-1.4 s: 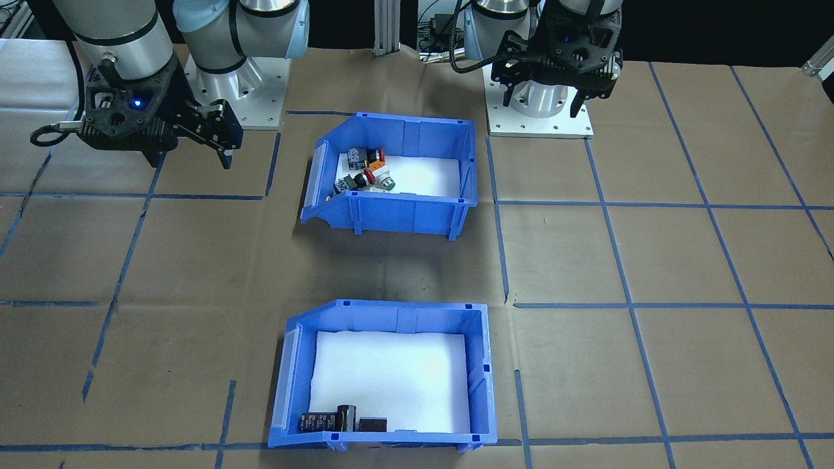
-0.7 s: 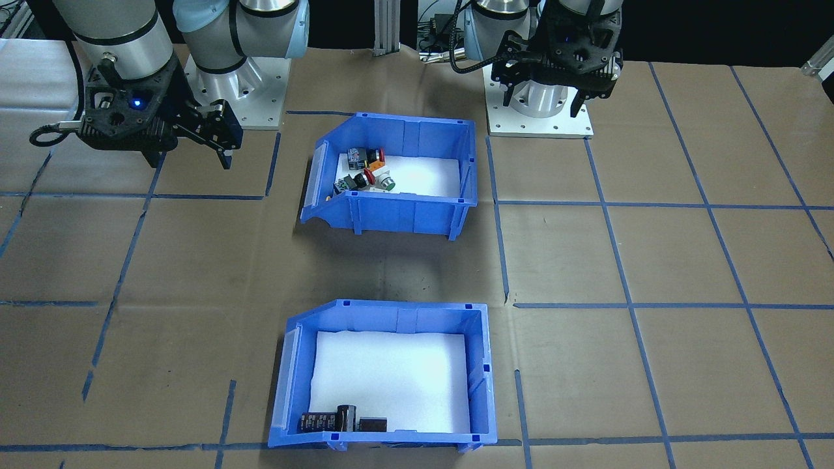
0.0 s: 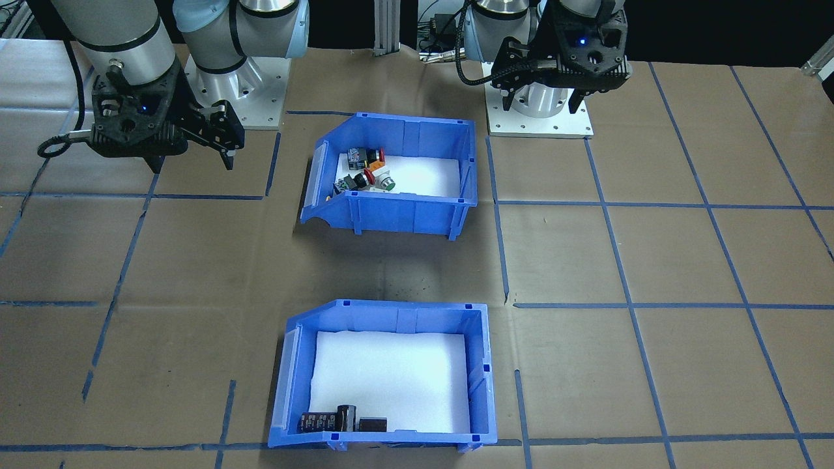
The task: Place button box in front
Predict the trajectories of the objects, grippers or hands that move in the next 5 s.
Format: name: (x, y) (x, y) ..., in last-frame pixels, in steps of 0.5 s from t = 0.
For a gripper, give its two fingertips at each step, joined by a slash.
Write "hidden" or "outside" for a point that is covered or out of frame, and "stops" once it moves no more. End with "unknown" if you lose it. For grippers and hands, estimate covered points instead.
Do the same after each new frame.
blue bin with black capacitors: (384, 374) (384, 374) (384, 374) (384, 374) (384, 374) (384, 374) (384, 374) (384, 374) (360, 383) (327, 394) (244, 386)
robot's left gripper: (569, 109)/(509, 107) (551, 119)/(505, 142) (500, 98)/(476, 134) (459, 78)/(445, 116) (441, 96)/(433, 130) (428, 100)/(423, 131) (416, 122)/(412, 146) (414, 128)/(412, 150) (414, 130)/(412, 150) (408, 133)/(407, 144) (406, 137)/(406, 137)
robot's right gripper: (227, 167)/(161, 170) (221, 188)/(154, 208) (224, 221)/(166, 262) (240, 264)/(200, 323) (312, 295)/(298, 359) (395, 286)/(398, 344) (410, 292)/(414, 345) (412, 311)/(412, 323) (413, 315)/(413, 318) (377, 327)/(377, 331) (269, 341)/(269, 343)

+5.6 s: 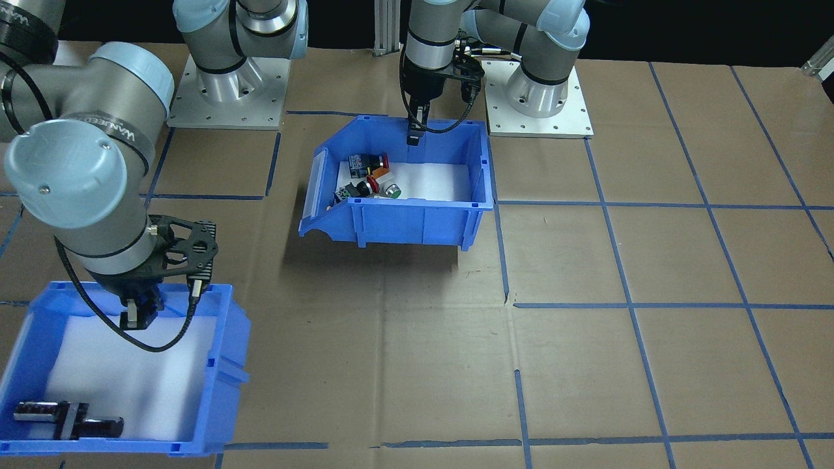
blue bin with push buttons: (399, 181) (396, 250) (393, 319) (388, 357) (382, 362) (376, 367) stops
blue bin with black capacitors: (125, 369) (126, 334) (127, 299) (133, 272) (143, 254) (153, 235) (197, 228) (242, 220) (287, 213) (311, 211) (332, 210)
robot's left gripper: (413, 145)/(413, 145) (433, 192)/(433, 192) (415, 269)/(415, 269) (398, 309)/(398, 309) (392, 312)/(392, 312) (394, 304)/(392, 326) (398, 303)/(396, 334) (412, 278)/(405, 306) (484, 182)/(449, 219) (530, 129)/(472, 135) (561, 127)/(502, 117)
robot's right gripper: (156, 301)/(156, 302) (139, 254)/(139, 256) (156, 232)/(156, 234) (161, 227)/(160, 229) (168, 213)/(168, 214) (181, 189)/(181, 191) (206, 170)/(206, 171) (254, 163)/(253, 165) (309, 168)/(309, 169) (353, 171)/(353, 173) (359, 164)/(359, 172)

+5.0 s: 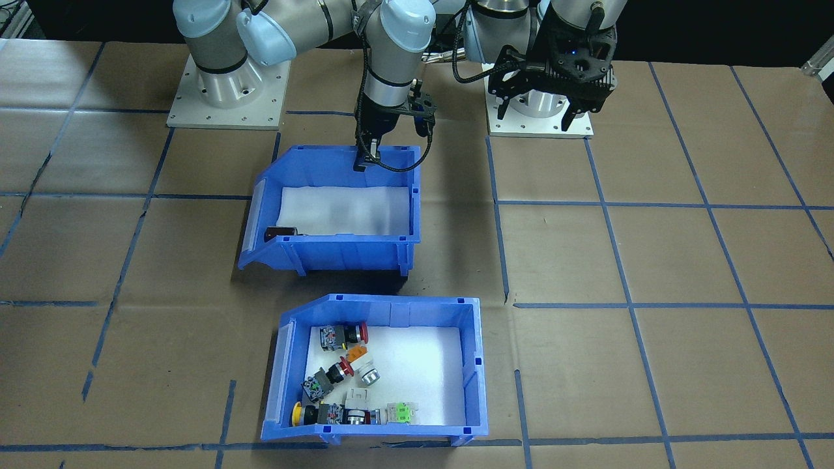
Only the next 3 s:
robot's left gripper: (561, 127)/(503, 116) (566, 126)/(507, 115) (570, 132)/(511, 121) stops
robot's right gripper: (359, 161)/(360, 174) (365, 142)/(366, 176) (352, 125)/(350, 158) (302, 141)/(282, 174) (257, 168)/(202, 192) (231, 168)/(163, 179) (229, 171)/(163, 175)

